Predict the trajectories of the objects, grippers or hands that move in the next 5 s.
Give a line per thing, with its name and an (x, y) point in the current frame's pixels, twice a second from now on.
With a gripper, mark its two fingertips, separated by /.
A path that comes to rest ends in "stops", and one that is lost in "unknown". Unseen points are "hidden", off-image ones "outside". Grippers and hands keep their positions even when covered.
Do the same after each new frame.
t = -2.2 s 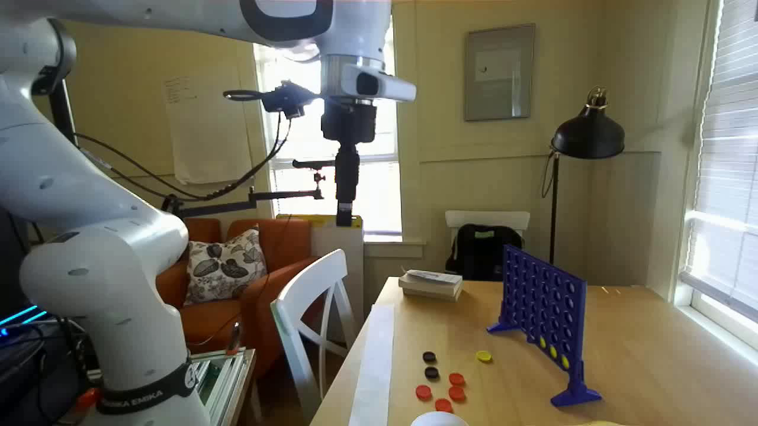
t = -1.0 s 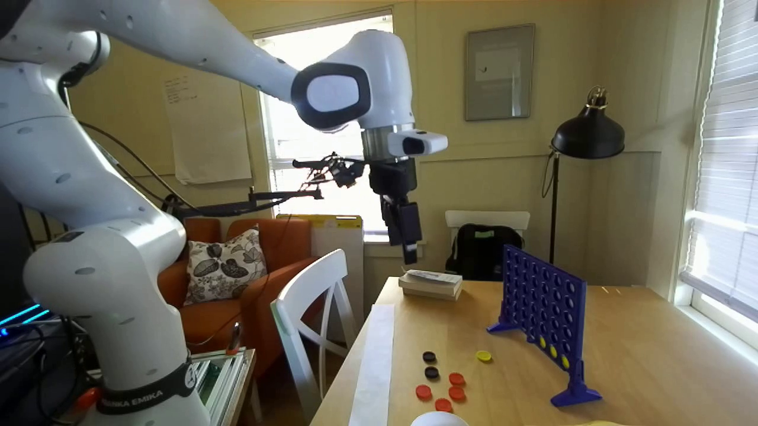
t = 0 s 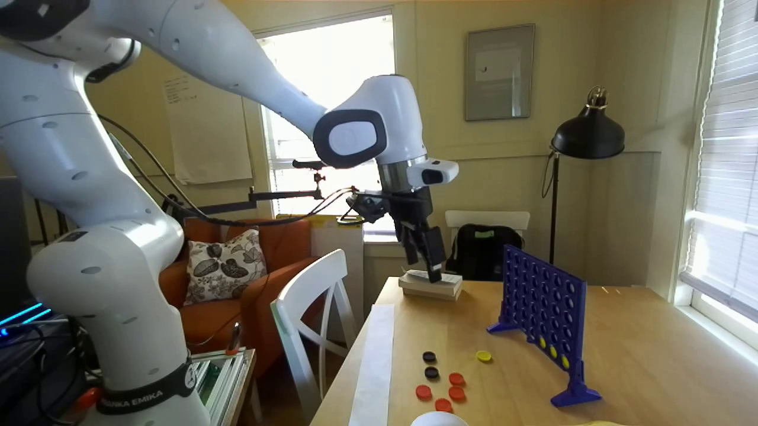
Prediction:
gripper: (436, 280)/(415, 264) (450, 293)/(425, 277) (462, 312)/(433, 297) (477, 318)/(449, 302) (480, 319)/(453, 303) (485, 328)/(459, 311) (491, 346)/(466, 326) (498, 352)/(472, 332) (500, 355)/(474, 335) stops

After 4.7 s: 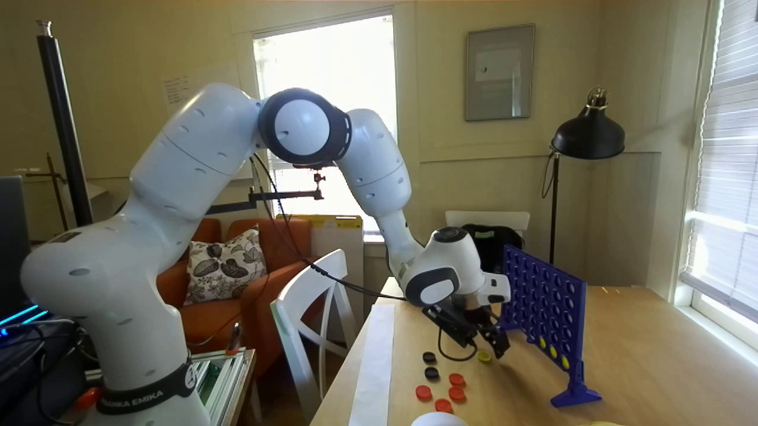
gripper: (499, 355)/(475, 336) (499, 356)/(476, 339) (499, 358)/(480, 343) stops

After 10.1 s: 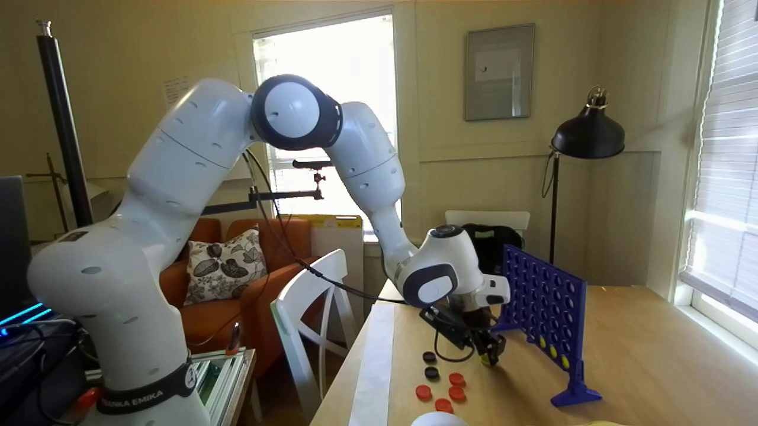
yellow game disc: (487, 359) (489, 353) (489, 335) (492, 316) (495, 300) (499, 285) (505, 275) (510, 264) (515, 255) (519, 250) (523, 252)
gripper: (494, 361)/(484, 354) (497, 355)/(487, 347) (497, 337)/(486, 331) (499, 318)/(489, 313) (501, 301)/(490, 297) (508, 284)/(497, 281) (516, 271)/(505, 268) (518, 260)/(507, 258) (522, 251)/(511, 249) (528, 246)/(517, 244) (530, 246)/(519, 244)

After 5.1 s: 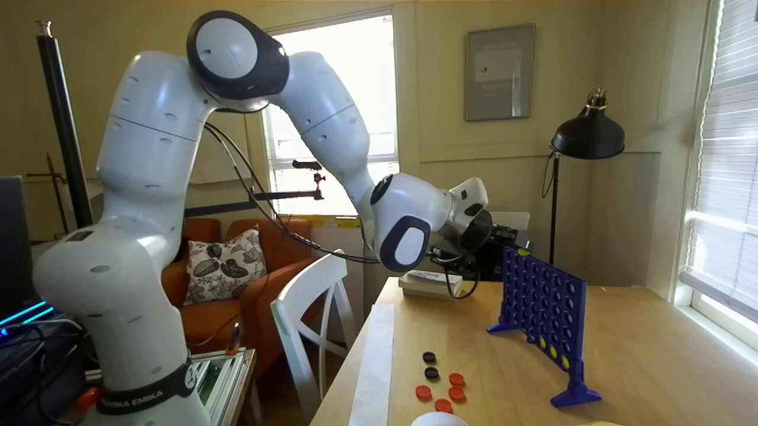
yellow game disc: (523, 252) (529, 254) (534, 253) (536, 254) (538, 256) (540, 257) stops
gripper: (531, 247)/(519, 244) (537, 249)/(525, 246) (542, 249)/(530, 246) (543, 250)/(532, 247) stops

